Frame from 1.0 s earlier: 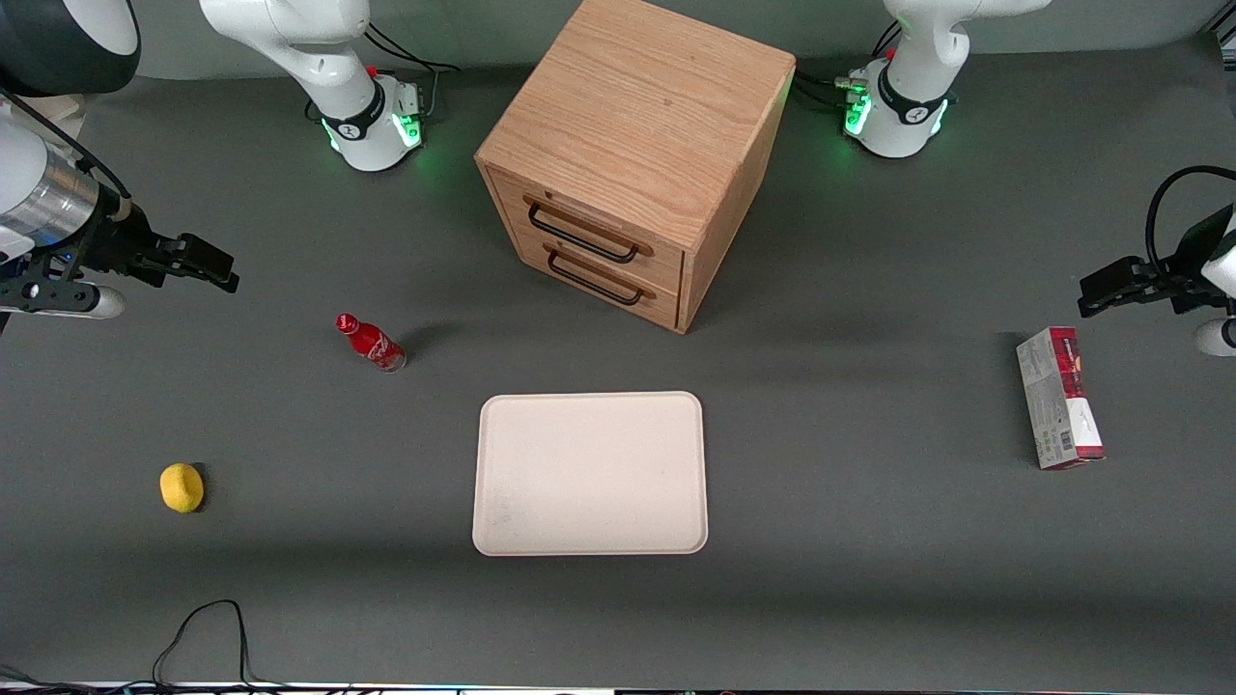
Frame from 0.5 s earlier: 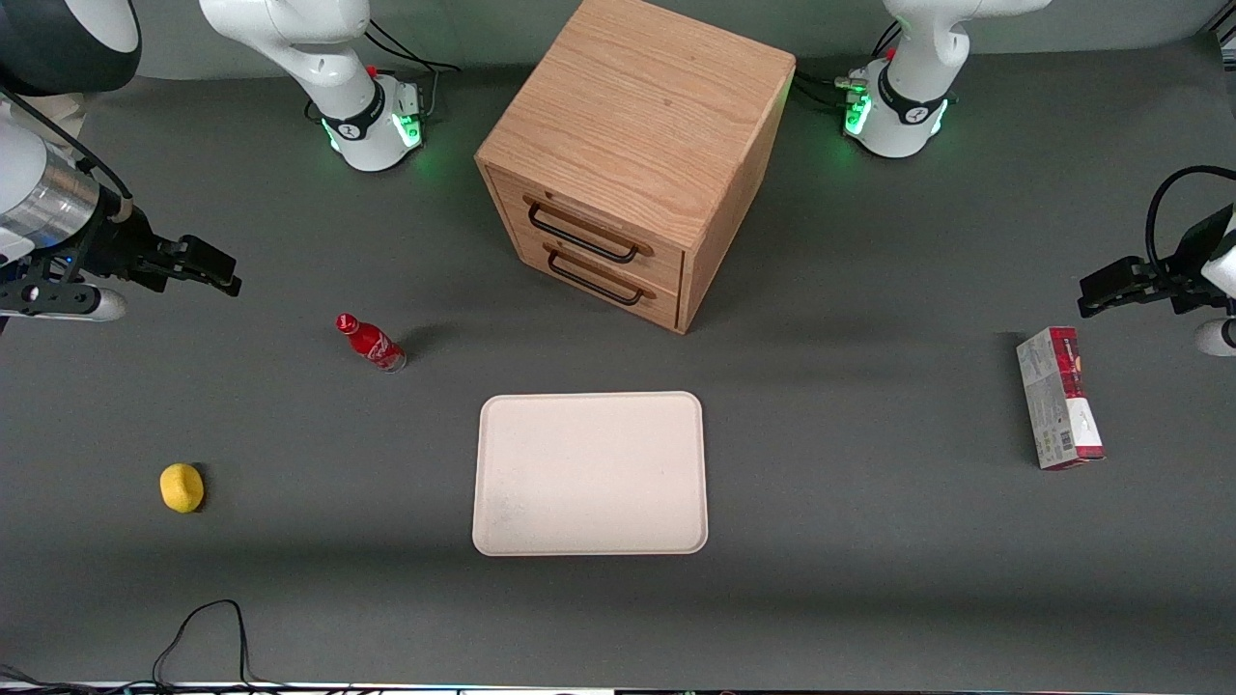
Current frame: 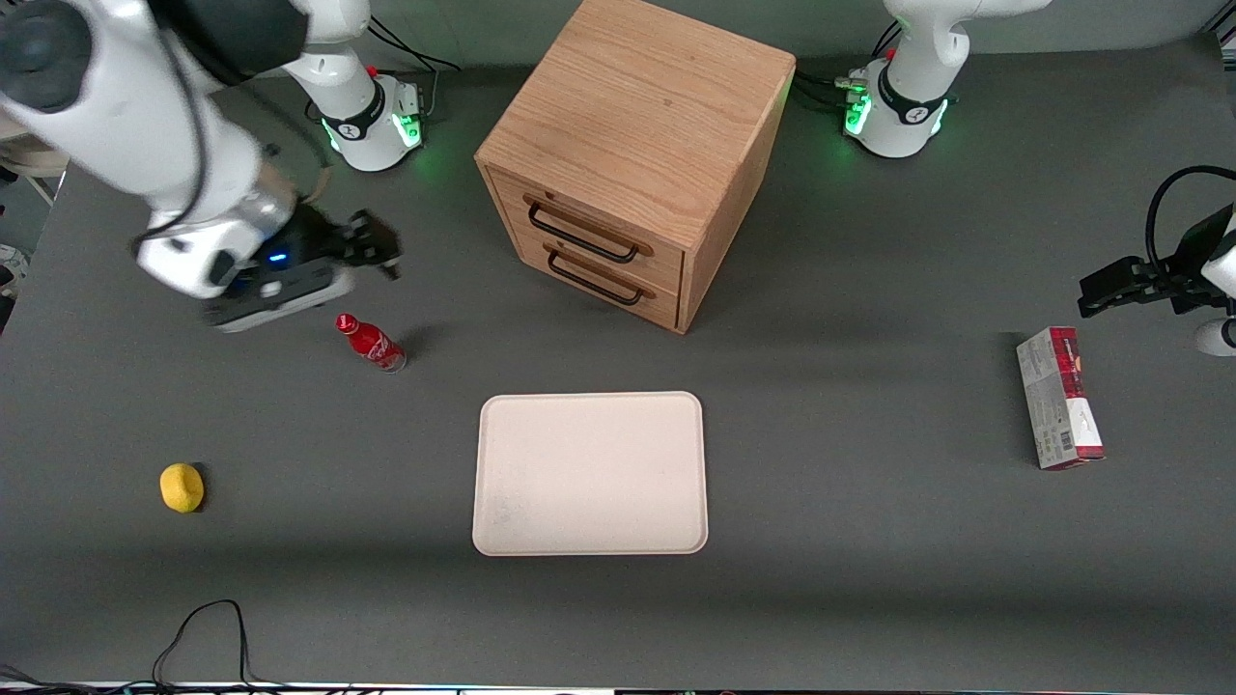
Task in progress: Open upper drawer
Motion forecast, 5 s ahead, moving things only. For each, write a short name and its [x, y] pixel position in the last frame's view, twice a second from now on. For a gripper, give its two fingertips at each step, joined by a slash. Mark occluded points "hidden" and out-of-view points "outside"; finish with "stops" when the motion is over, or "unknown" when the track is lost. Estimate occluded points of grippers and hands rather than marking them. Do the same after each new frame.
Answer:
wooden upper drawer with black handle: [626, 158] [626, 158] [626, 158] [626, 158] [626, 158] [624, 161] [620, 169] [601, 202] [576, 246] [553, 287] [545, 301]
gripper: [323, 299]/[393, 273] [459, 241]/[500, 182] [508, 281]/[534, 221] [545, 280]/[569, 222] [555, 281]/[578, 225] [554, 288]/[578, 233] [552, 297]/[576, 242] [531, 343]/[557, 288] [494, 401]/[526, 347] [448, 440]/[487, 388] [413, 466]/[459, 412]

